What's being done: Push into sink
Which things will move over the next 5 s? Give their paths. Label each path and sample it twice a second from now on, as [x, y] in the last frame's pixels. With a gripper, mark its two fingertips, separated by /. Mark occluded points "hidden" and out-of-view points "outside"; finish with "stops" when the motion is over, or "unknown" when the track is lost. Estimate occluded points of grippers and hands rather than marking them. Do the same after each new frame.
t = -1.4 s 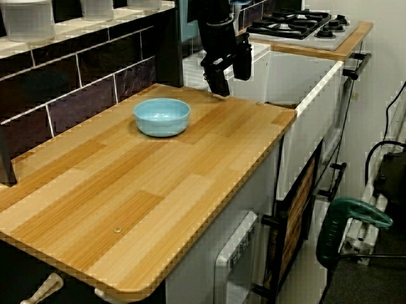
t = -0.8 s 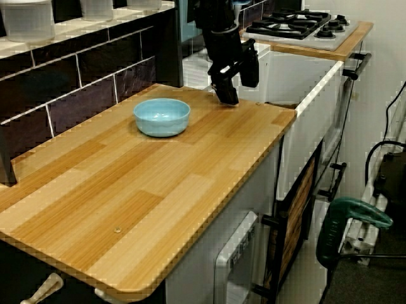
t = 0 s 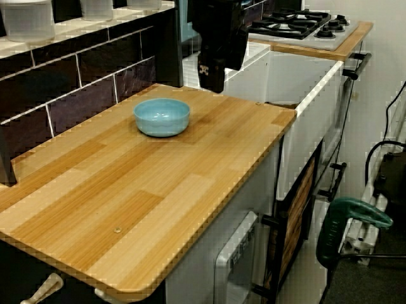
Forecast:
light blue bowl: [162, 117] [162, 117] [162, 117] [162, 117] [172, 111] [181, 105] hidden hidden hidden hidden hidden
black robot gripper: [213, 91]/[233, 69] [155, 106]/[180, 88] [110, 122]/[139, 107] [85, 140]/[118, 124] [104, 142]/[135, 128] [136, 135]/[164, 122] [176, 108]/[202, 98] [209, 87]/[234, 78] [211, 87]/[237, 79] stops

